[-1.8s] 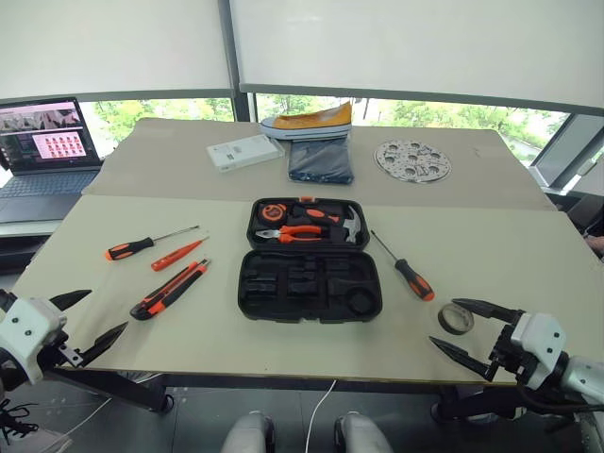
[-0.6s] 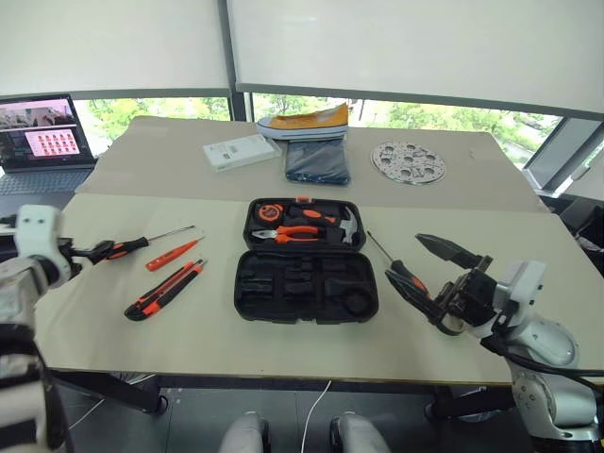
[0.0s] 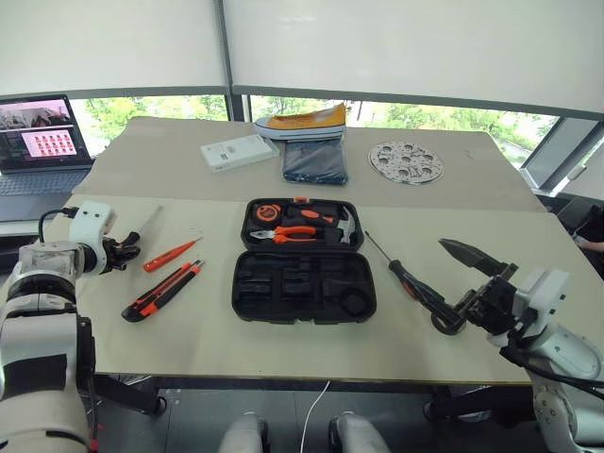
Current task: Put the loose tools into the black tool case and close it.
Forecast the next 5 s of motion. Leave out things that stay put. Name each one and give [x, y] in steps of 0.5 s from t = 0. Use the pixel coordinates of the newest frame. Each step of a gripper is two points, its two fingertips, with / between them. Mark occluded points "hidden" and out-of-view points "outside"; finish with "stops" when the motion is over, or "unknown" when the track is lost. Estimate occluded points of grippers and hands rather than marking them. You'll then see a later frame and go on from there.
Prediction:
black and orange screwdriver: [135, 235] [205, 211] [278, 240] [293, 260] stops
orange voltage tester pen: [175, 256] [178, 253] hidden hidden hidden hidden hidden hidden [187, 250] hidden [176, 254]
orange and black utility knife: [164, 291] [169, 288] [166, 288] [167, 287] [168, 287] [168, 287] [171, 286] [174, 285] [179, 284] [176, 285] [170, 287]
left gripper: [138, 234]/[141, 249] [198, 210]/[200, 222] [267, 234]/[267, 243] [283, 254]/[283, 262] [282, 255]/[282, 264] [281, 247]/[283, 263] [287, 248]/[289, 261] [295, 252]/[297, 260] [300, 255]/[302, 260] [287, 228]/[292, 254] [251, 266]/[260, 307]
right gripper: [438, 241]/[401, 274] [452, 234]/[418, 271] [451, 239]/[426, 280] [451, 247]/[427, 289] [448, 251]/[426, 294] [444, 256]/[423, 299] [441, 260]/[420, 301] [438, 263]/[417, 302] [434, 266]/[412, 303] [472, 285]/[442, 317] [496, 287]/[460, 308]

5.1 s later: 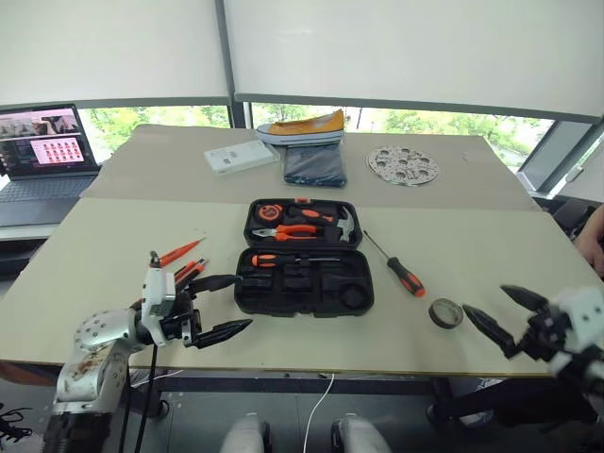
black and orange screwdriver: [400, 269] [404, 271] [415, 242] [380, 223] [335, 261] [324, 269] [321, 270] stops
left gripper: [243, 277]/[253, 320] [245, 275]/[257, 318] [228, 271]/[244, 312] [208, 268]/[228, 306] [196, 270]/[216, 306] [193, 270]/[215, 304] [193, 269]/[216, 302] [196, 277]/[219, 312] [131, 290]/[164, 315] [18, 353]/[62, 352] [103, 256]/[138, 266]
right gripper: [500, 287]/[462, 305] [450, 281]/[425, 295] [436, 256]/[419, 266] [399, 232]/[389, 243] [348, 256]/[345, 268] [323, 255]/[323, 271] [309, 256]/[310, 269] [305, 265]/[305, 270] [342, 245]/[336, 268] [404, 265]/[385, 305] [392, 250]/[372, 294]

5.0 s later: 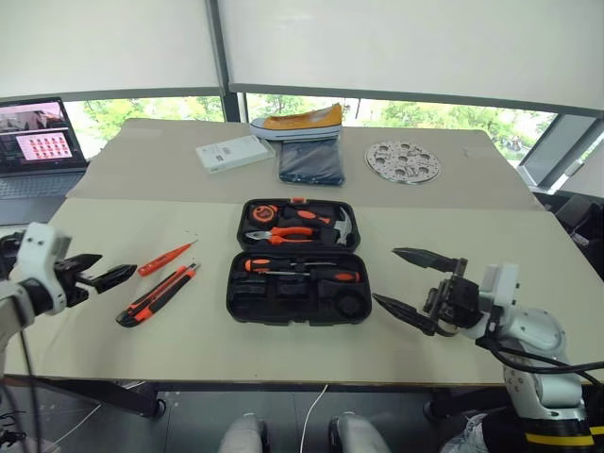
orange voltage tester pen: [168, 257] [168, 257] [213, 256] [261, 264] [270, 280] [279, 278] [277, 278] [276, 280] [277, 280] [272, 281] [268, 281]
left gripper: [103, 256]/[138, 266] [153, 246]/[178, 260] [200, 249]/[210, 263] [251, 259]/[252, 273] [264, 273]/[264, 286] [272, 271]/[271, 285] [273, 269]/[273, 285] [276, 247]/[281, 275] [278, 273]/[280, 277] [276, 274]/[277, 278] [186, 264]/[206, 285]
right gripper: [392, 250]/[372, 294] [402, 259]/[381, 303] [411, 266]/[395, 313] [418, 271]/[406, 321] [417, 276]/[404, 325] [418, 278]/[405, 327] [417, 277]/[404, 326] [419, 279]/[407, 327] [420, 280]/[410, 327] [422, 281]/[411, 327] [418, 265]/[402, 310]

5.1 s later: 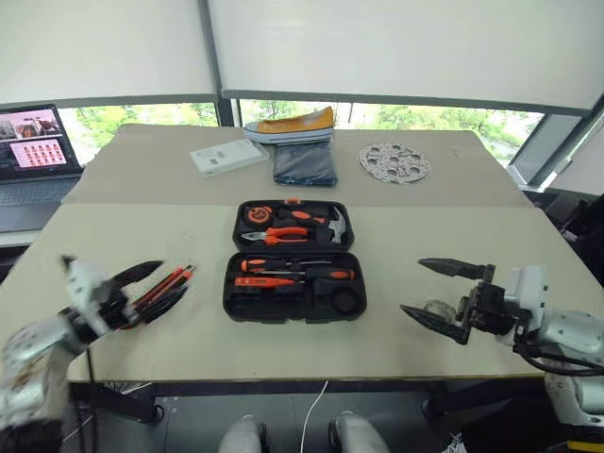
orange voltage tester pen: [267, 281] [278, 280] [273, 281] [277, 282] [277, 282] [277, 282] [277, 283] [277, 287] stops
orange and black utility knife: [154, 297] [168, 290] [162, 293] [192, 279] [250, 275] [277, 289] [291, 302] [293, 308] [292, 308] [285, 311] [287, 312]
roll of black tape: [439, 315] hidden [445, 318] [450, 324] [453, 325] [451, 323] [449, 322] [449, 322] [447, 321] [441, 318] [444, 321]
left gripper: [164, 261]/[188, 287] [25, 339]/[68, 348] [140, 270]/[165, 288] [193, 263]/[207, 279] [250, 264]/[256, 284] [274, 279]/[279, 299] [290, 281]/[294, 308] [295, 273]/[297, 292] [292, 299]/[293, 303] [286, 303]/[287, 308] [286, 300]/[287, 306]
right gripper: [417, 261]/[399, 306] [377, 294]/[367, 352] [385, 281]/[372, 334] [415, 276]/[395, 325] [436, 280]/[414, 326] [443, 284]/[421, 329] [446, 285]/[424, 330] [445, 284]/[422, 328] [443, 285]/[420, 329] [444, 289]/[422, 331] [465, 295]/[439, 335]

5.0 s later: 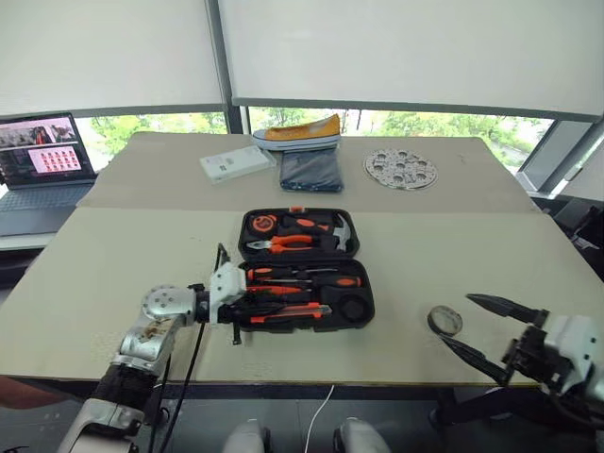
black and orange screwdriver: [325, 281] [325, 281] [325, 281] [325, 281] [325, 281] [325, 281] [325, 281] [325, 281] [325, 281] [325, 282] [331, 293]
orange and black utility knife: [287, 312] [291, 313] [291, 313] [291, 313] [291, 313] [291, 313] [291, 313] [290, 313] [288, 312] [285, 315] [292, 325]
roll of black tape: [444, 321] [451, 325] [447, 322] [453, 326] [428, 315] [396, 303] [364, 292] [359, 301] [356, 307] [354, 309] [363, 323]
left gripper: [286, 300]/[287, 306] [230, 291]/[239, 334] [250, 288]/[256, 339] [267, 294]/[274, 347] [268, 295]/[274, 347] [268, 296]/[274, 346] [269, 297]/[275, 345] [242, 283]/[250, 316] [209, 263]/[221, 276] [221, 254]/[224, 256] [241, 264]/[243, 267]
right gripper: [465, 295]/[439, 335] [580, 369]/[566, 411] [498, 308]/[470, 342] [467, 325]/[445, 358] [434, 316]/[416, 342] [398, 304]/[387, 322] [362, 293]/[359, 302] [372, 274]/[361, 287] [392, 241]/[377, 259] [373, 249]/[370, 252] [375, 266]/[374, 271]

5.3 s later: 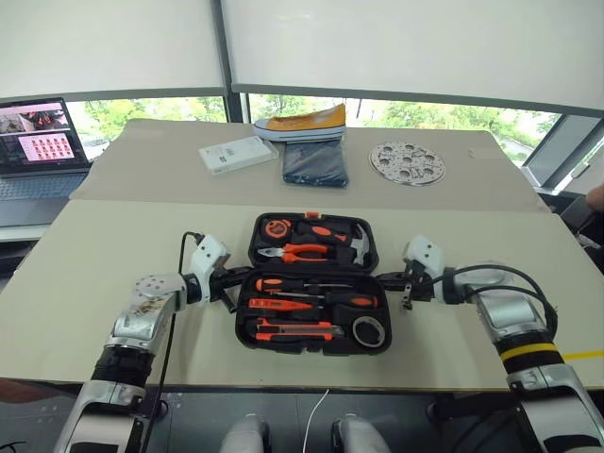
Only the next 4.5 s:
black and orange screwdriver: [334, 299] [335, 302] [334, 301] [334, 301] [334, 299] [339, 285] hidden hidden hidden hidden
orange voltage tester pen: [283, 305] [282, 307] [281, 307] [281, 307] [282, 305] [288, 292] hidden hidden hidden hidden
orange and black utility knife: [295, 330] [294, 334] [293, 333] [293, 333] [294, 330] [301, 309] hidden hidden hidden hidden
roll of black tape: [368, 332] [367, 336] [367, 335] [368, 336] [368, 333] [378, 305] hidden hidden hidden hidden
black tool case: [313, 286] [312, 289] [311, 288] [312, 288] [312, 286] [321, 260] [324, 307] [324, 307] [320, 297] [317, 288]
left gripper: [253, 269]/[254, 274] [225, 264]/[238, 276] [235, 252]/[243, 261] [258, 243]/[258, 247] [258, 237]/[258, 243] [248, 232]/[249, 238] [235, 269]/[246, 294] [216, 243]/[226, 254] [219, 252]/[225, 260] [222, 262]/[225, 266]
right gripper: [376, 277]/[376, 282] [398, 270]/[388, 279] [384, 256]/[376, 264] [364, 252]/[362, 258] [371, 250]/[369, 256] [385, 243]/[383, 248] [408, 260]/[396, 281] [428, 324]/[422, 337] [409, 308]/[405, 316] [391, 292]/[388, 296]

